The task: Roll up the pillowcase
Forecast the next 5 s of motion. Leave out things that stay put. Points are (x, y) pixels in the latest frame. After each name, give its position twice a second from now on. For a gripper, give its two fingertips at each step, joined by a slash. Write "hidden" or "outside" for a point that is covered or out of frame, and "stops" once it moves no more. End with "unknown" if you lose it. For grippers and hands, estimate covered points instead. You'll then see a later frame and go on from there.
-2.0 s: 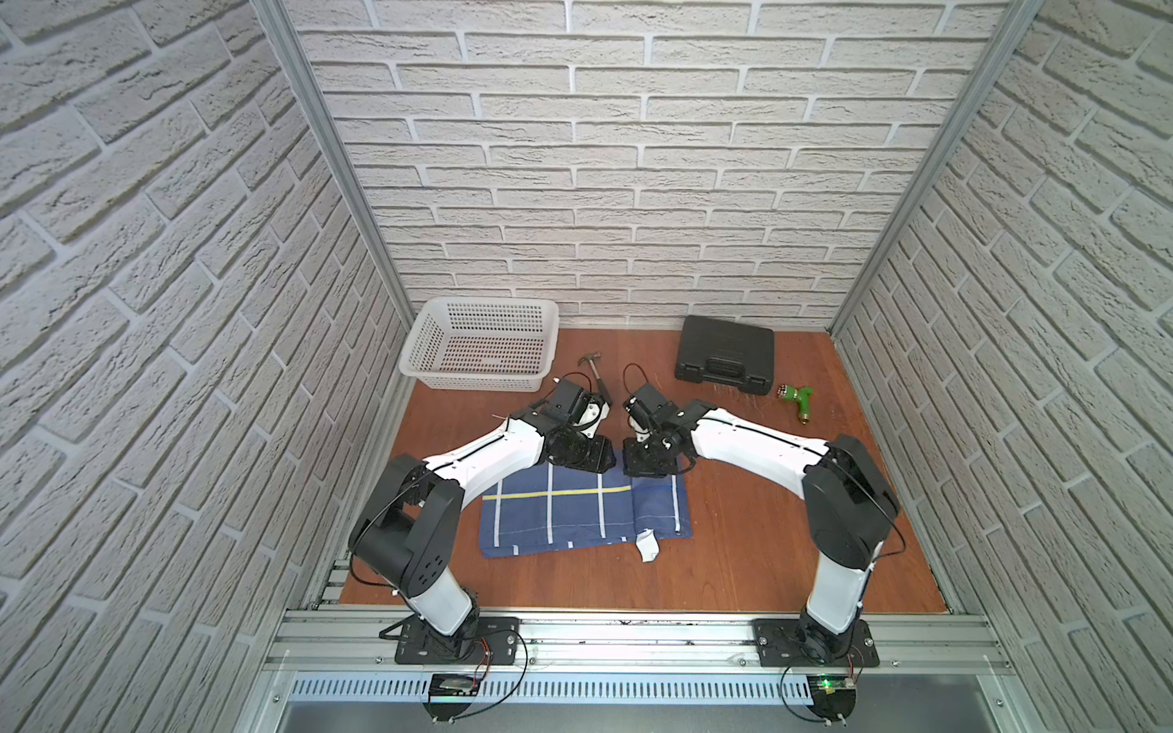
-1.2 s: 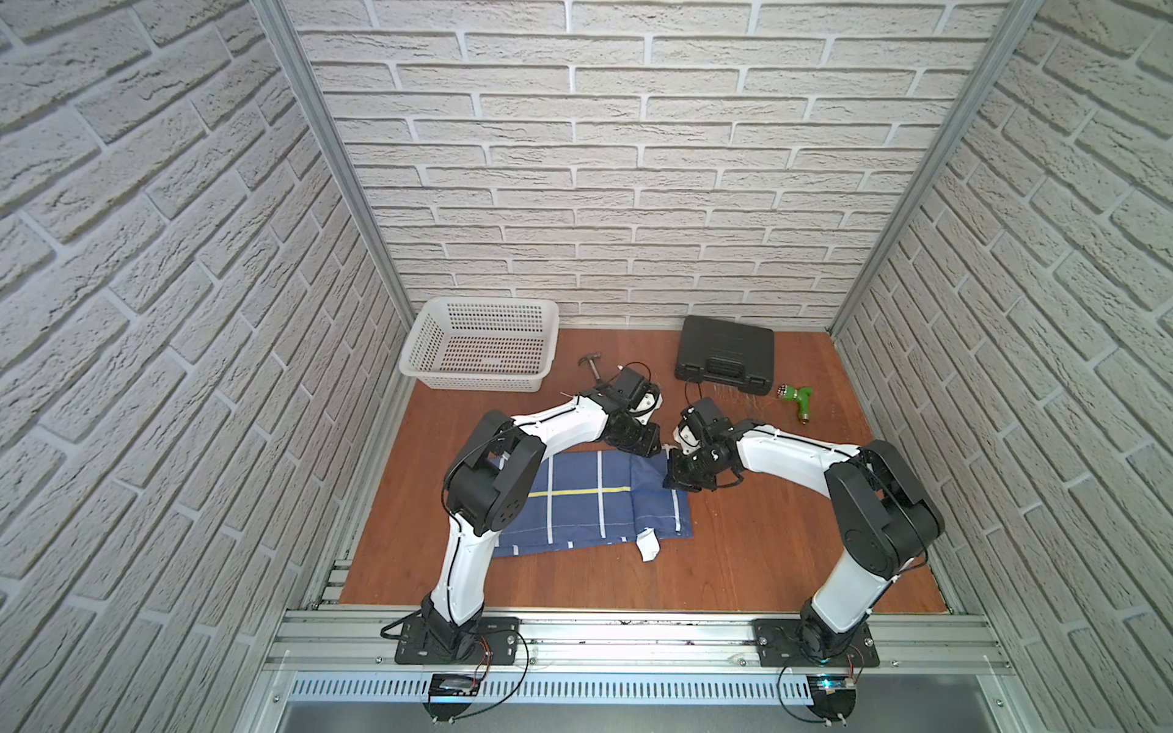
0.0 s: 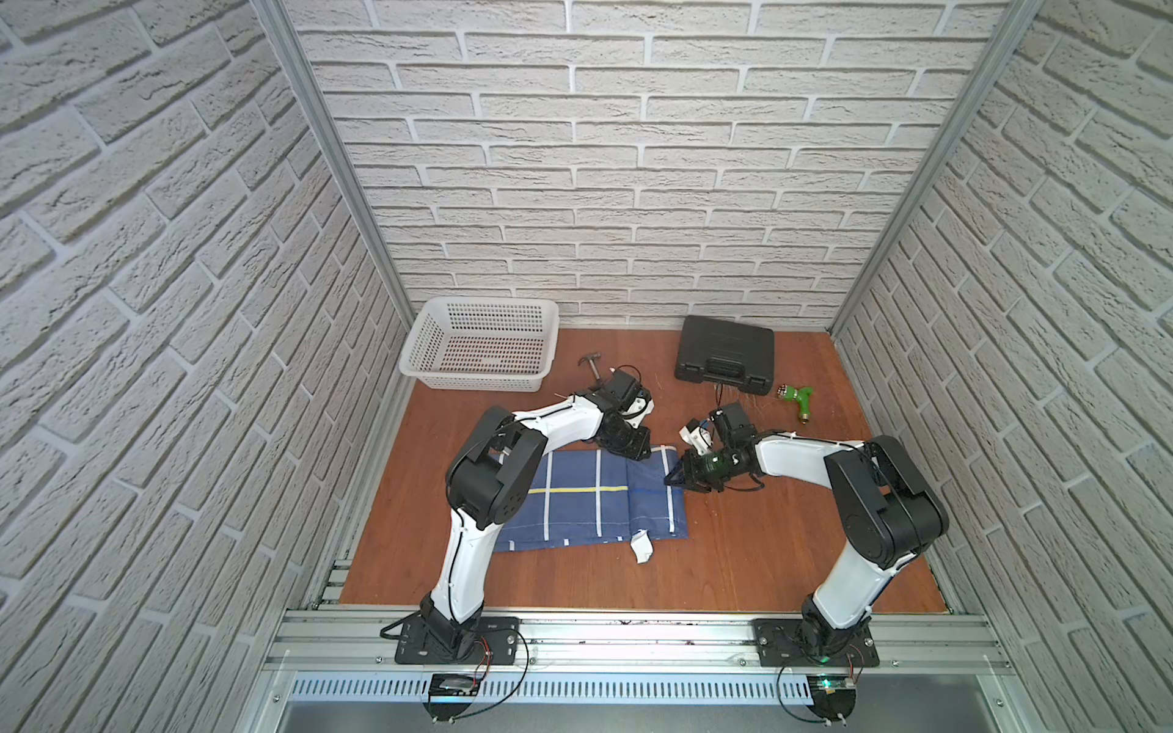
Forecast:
blue striped pillowcase: (581, 498) (610, 505) (623, 504) (611, 506) (606, 507) (602, 507) (601, 508) (601, 510) (599, 514) stops
robot's left gripper: (638, 452)/(649, 455) (638, 442)/(655, 445) (627, 451)/(645, 455) (605, 454)/(623, 457) (586, 459)/(605, 461) (583, 464)/(601, 466) (622, 445)/(638, 448) (641, 453)/(648, 454) (628, 461)/(633, 462) stops
robot's right gripper: (665, 483)/(670, 485) (691, 486)/(693, 486) (701, 481)/(708, 481) (665, 485)/(675, 483) (631, 489)/(642, 486) (612, 490)/(626, 488) (651, 497)/(661, 497) (653, 532)/(661, 531) (649, 532)/(659, 530) (624, 530)/(629, 527) (629, 546)/(633, 543)

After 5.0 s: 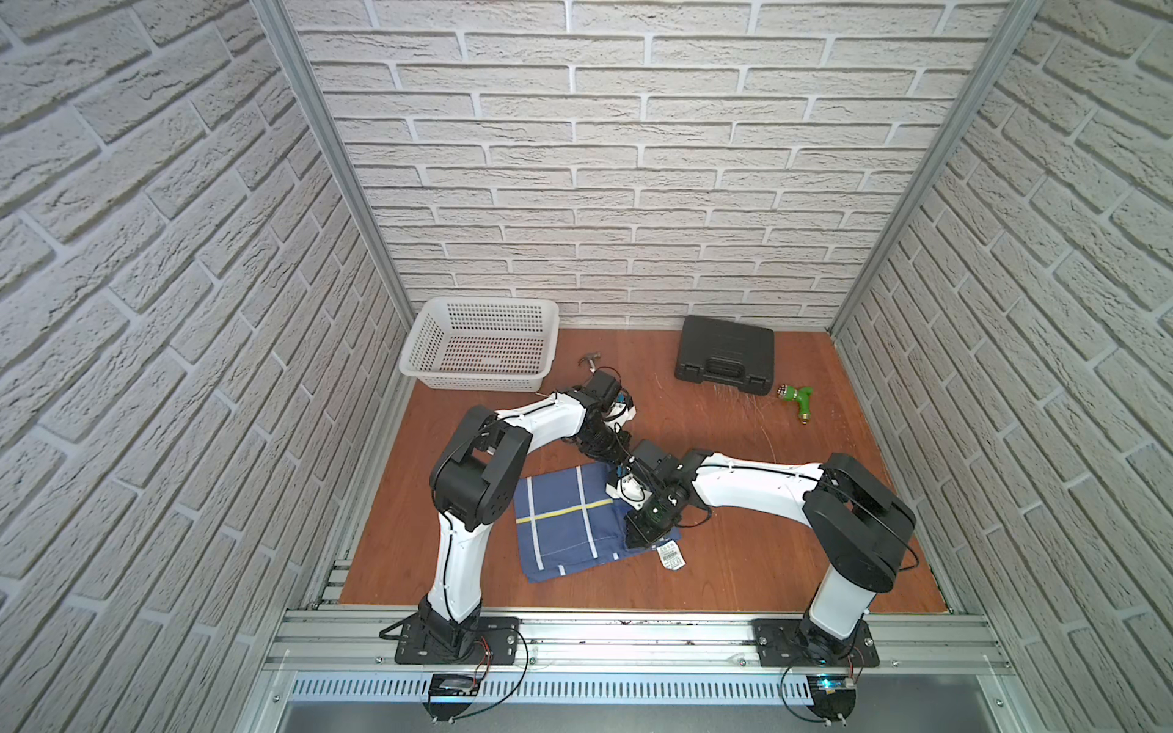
robot's left gripper: (621, 460)/(626, 462) (622, 461)/(627, 462) (623, 462)/(628, 463) (620, 459)/(631, 462) (613, 438)/(630, 442) (592, 473)/(609, 476) (564, 467)/(582, 467) (551, 471)/(569, 470) (566, 475)/(583, 475) (582, 466)/(597, 468) (587, 478)/(596, 480)
robot's right gripper: (629, 546)/(633, 543) (667, 492)/(682, 491) (652, 490)/(667, 496) (650, 490)/(652, 491) (672, 484)/(673, 484) (655, 492)/(664, 489) (616, 505)/(627, 499) (588, 518)/(601, 510) (604, 508)/(619, 501) (621, 517)/(633, 512) (637, 524)/(647, 519)

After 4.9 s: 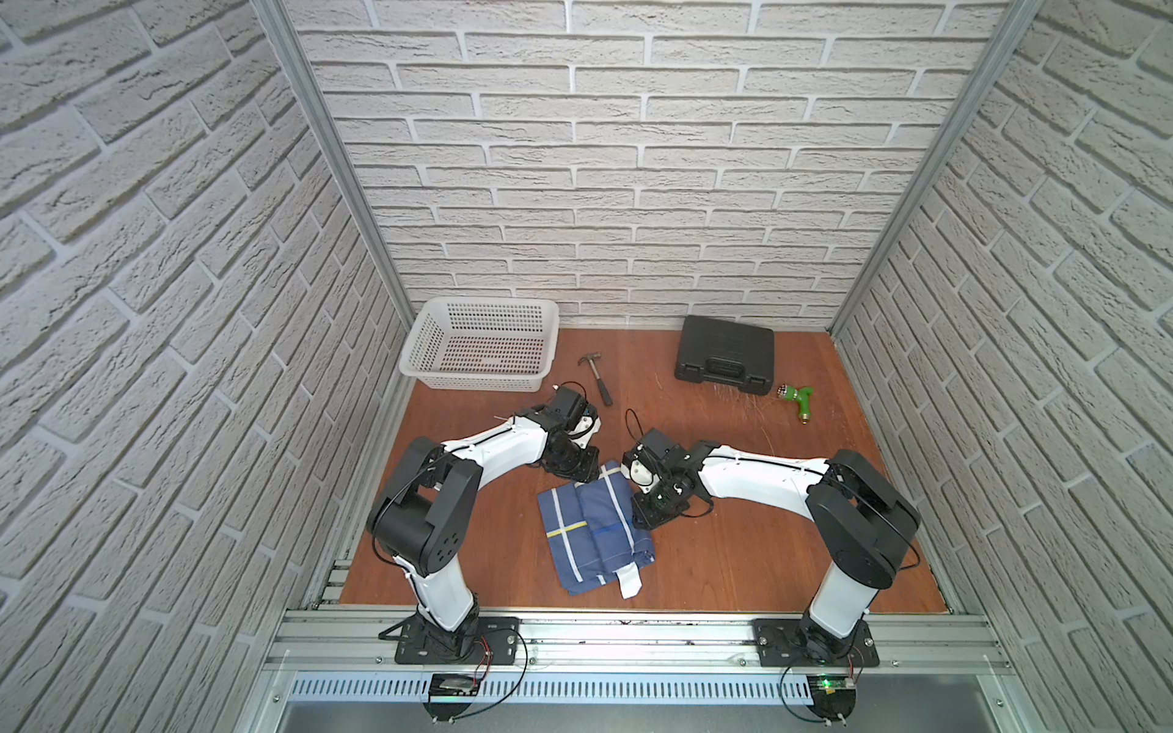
blue striped pillowcase: (598, 531) (599, 533) (599, 533) (611, 524) (623, 515) (641, 513) (639, 519) (629, 523) (621, 523) stops
robot's left gripper: (587, 475)/(598, 477) (587, 483)/(595, 485) (586, 482)/(594, 485) (583, 479)/(591, 482) (576, 461)/(593, 465) (576, 450)/(593, 452) (561, 460)/(579, 462) (547, 472)/(565, 472) (550, 477)/(567, 476) (590, 460)/(605, 461) (597, 475)/(606, 477)
robot's right gripper: (636, 524)/(646, 519) (639, 519)/(654, 513) (626, 505)/(641, 506) (619, 503)/(625, 506) (640, 493)/(642, 493) (664, 484)/(672, 481) (640, 495)/(652, 489) (604, 508)/(616, 502) (588, 511)/(600, 506) (615, 534)/(624, 528) (623, 555)/(631, 547)

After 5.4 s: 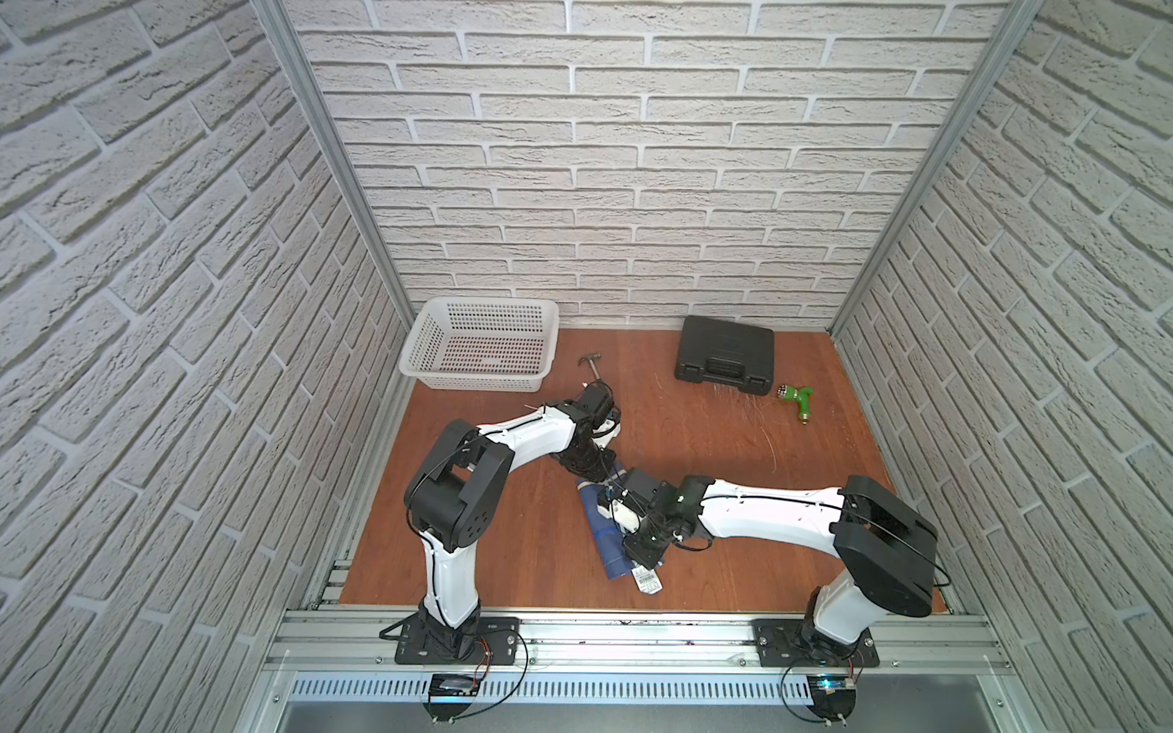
blue striped pillowcase: (616, 524) (616, 524) (618, 524) (619, 523) (619, 522) (623, 521) (626, 519) (631, 516) stops
robot's left gripper: (597, 476)/(604, 479) (595, 475)/(602, 478) (583, 458)/(596, 462) (556, 449)/(582, 450) (566, 517)/(596, 507) (594, 511)/(616, 495) (599, 509)/(616, 495) (620, 500)/(636, 490) (615, 517)/(632, 508) (608, 536)/(628, 523) (630, 527)/(647, 513)
robot's right gripper: (629, 557)/(635, 547) (616, 561)/(620, 551) (621, 551)/(629, 537) (651, 503)/(670, 495) (637, 512)/(653, 510) (635, 513)/(646, 512) (638, 511)/(645, 511) (639, 510)/(645, 510) (646, 506)/(649, 507) stops

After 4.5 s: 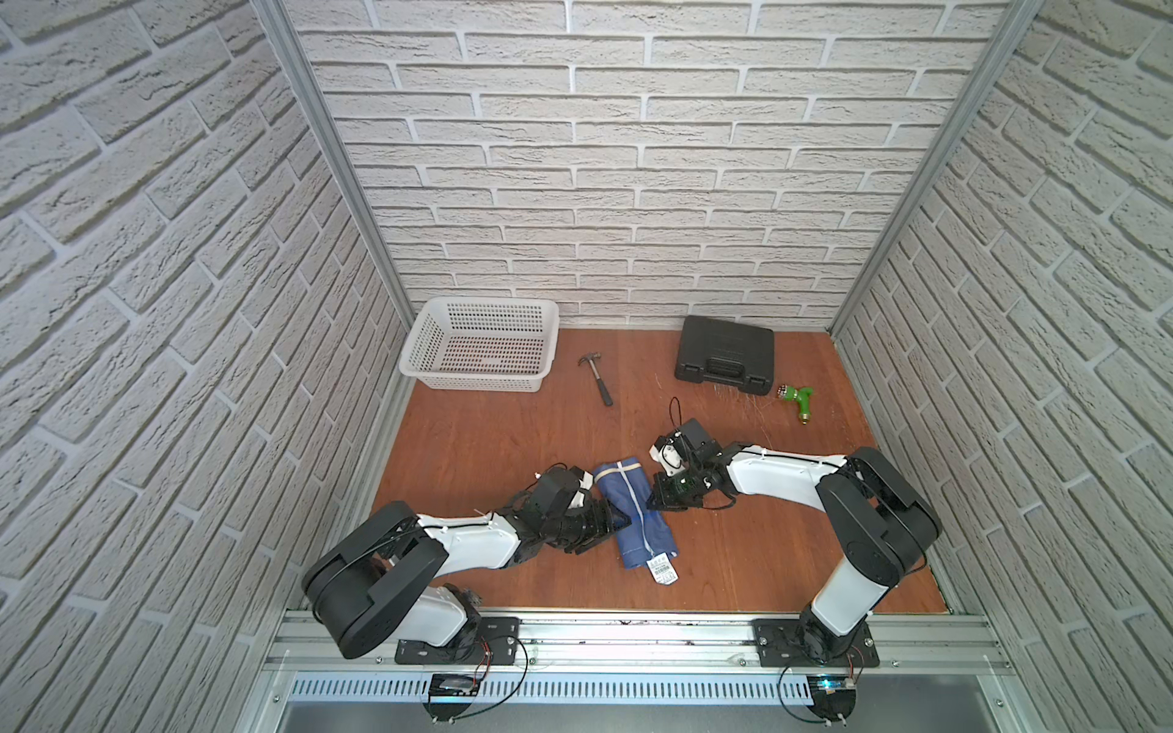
blue striped pillowcase: (636, 513) (636, 511) (636, 510) (624, 509) (567, 424) (535, 384) (513, 360) (496, 342) (500, 346) (499, 354) (497, 356)
robot's left gripper: (608, 536)/(628, 523) (630, 527)/(647, 513) (627, 503)/(637, 494) (620, 504)/(621, 503) (570, 421)/(571, 420) (482, 353)/(483, 352) (470, 321)/(470, 320) (482, 327)/(482, 326) (488, 341)/(490, 332) (481, 361)/(489, 338) (462, 346)/(478, 317)
robot's right gripper: (650, 506)/(651, 506) (651, 506)/(652, 506) (651, 505)/(652, 505) (654, 501)/(662, 502) (683, 433)/(699, 434) (721, 404)/(759, 408) (755, 395)/(802, 407) (756, 397)/(802, 409) (752, 397)/(797, 409) (752, 397)/(796, 409) (761, 392)/(806, 403)

